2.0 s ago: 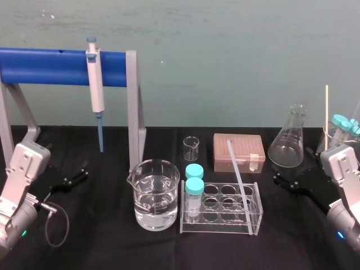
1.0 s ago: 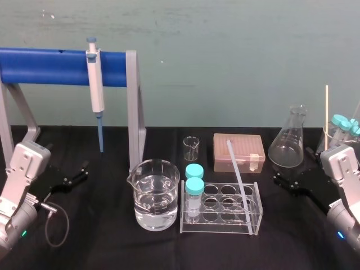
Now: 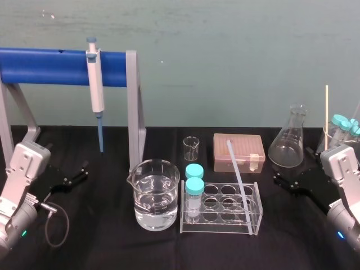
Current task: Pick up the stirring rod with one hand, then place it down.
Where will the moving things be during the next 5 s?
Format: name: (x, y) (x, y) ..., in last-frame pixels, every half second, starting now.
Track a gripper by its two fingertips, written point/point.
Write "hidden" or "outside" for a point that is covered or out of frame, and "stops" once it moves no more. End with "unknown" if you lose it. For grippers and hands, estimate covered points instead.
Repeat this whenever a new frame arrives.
white stirring rod: (240, 187) (240, 187) (240, 187) (240, 187) (240, 187) (240, 187) (240, 187) (240, 187) (240, 187) (240, 186) (240, 180)
robot's right gripper: (272, 165)/(303, 150) (272, 165)/(303, 150) (273, 156)/(302, 146) (256, 176)/(279, 164) (230, 174)/(252, 157) (214, 168)/(236, 151) (212, 169)/(235, 153) (215, 166)/(231, 154) (222, 163)/(227, 158) (224, 161)/(226, 160) (223, 155)/(226, 153)

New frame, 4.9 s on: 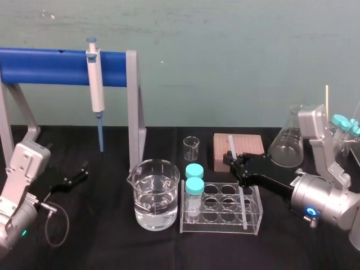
white stirring rod: (238, 182) (247, 169) (252, 147) (258, 103) (258, 101) (257, 104) (256, 105) (256, 106) (257, 107) (257, 109) (256, 112)
robot's right gripper: (222, 157)/(225, 155) (234, 146)/(236, 144) (242, 121)/(245, 119) (249, 76)/(252, 75) (249, 74)/(251, 72) (248, 77)/(250, 75) (247, 78)/(250, 77) (247, 79)/(250, 77) (247, 81)/(250, 79) (247, 82)/(249, 80) (246, 84)/(248, 82)

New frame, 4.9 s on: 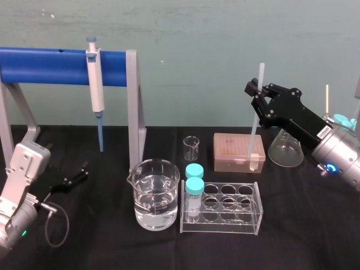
white stirring rod: (256, 110) (259, 121) (261, 133) (262, 147) (258, 160) (251, 168) (248, 177) (247, 183) (246, 185) stops
robot's right gripper: (246, 84)/(249, 82) (246, 85)/(248, 84) (249, 92)/(251, 90) (253, 126)/(254, 124) (247, 135)/(249, 133) (238, 149)/(239, 146) (235, 158)/(236, 156) (234, 163)/(236, 160) (235, 165)/(236, 162) (231, 166)/(237, 159) (226, 171)/(240, 153)

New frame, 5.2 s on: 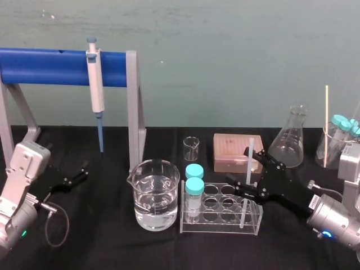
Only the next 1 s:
white stirring rod: (247, 183) (249, 189) (249, 190)
robot's right gripper: (224, 174)/(242, 151) (238, 166)/(261, 148) (273, 169)/(301, 159)

